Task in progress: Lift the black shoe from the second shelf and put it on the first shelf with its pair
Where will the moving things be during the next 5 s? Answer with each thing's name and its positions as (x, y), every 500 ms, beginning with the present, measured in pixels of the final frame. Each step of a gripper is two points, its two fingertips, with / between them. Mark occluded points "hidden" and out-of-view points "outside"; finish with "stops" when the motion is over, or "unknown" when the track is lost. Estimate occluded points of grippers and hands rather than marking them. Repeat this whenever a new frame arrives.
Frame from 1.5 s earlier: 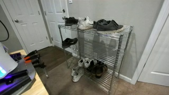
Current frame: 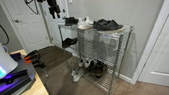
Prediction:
gripper: (59, 18)/(55, 19) (64, 20)/(60, 21) (65, 21)/(61, 22) (65, 22)/(61, 23) (59, 31)/(57, 32) (58, 37)/(57, 38) (63, 39)/(61, 39) (63, 39)/(61, 39) (63, 42)/(63, 41) (64, 42)/(65, 41) (65, 46)/(66, 45)

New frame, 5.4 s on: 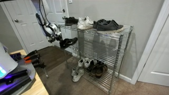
black athletic shoe: (68, 43) (68, 43) (67, 42) (66, 41) (62, 42) (55, 38) (48, 27) (51, 21) (52, 17) (54, 18) (60, 18)
gripper: (66, 47)/(66, 46) (65, 46)/(65, 46) (64, 46)/(64, 46) (62, 43)/(62, 43) (58, 42)/(58, 42) (53, 38)/(53, 38) (43, 23)/(44, 23) (45, 14)/(45, 15) (48, 14)/(48, 14) (48, 15)/(49, 16) (56, 16)/(56, 16)

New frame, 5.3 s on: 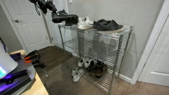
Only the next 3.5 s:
black athletic shoe: (64, 17) (69, 16) (72, 18) (73, 20) (73, 20) (74, 21) stops
gripper: (59, 15)/(59, 16) (66, 14)/(66, 15) (70, 17)/(70, 18) (72, 19)/(72, 19) (74, 19)/(74, 19) (74, 19)/(74, 21) (70, 15)/(70, 18) (63, 10)/(65, 14)

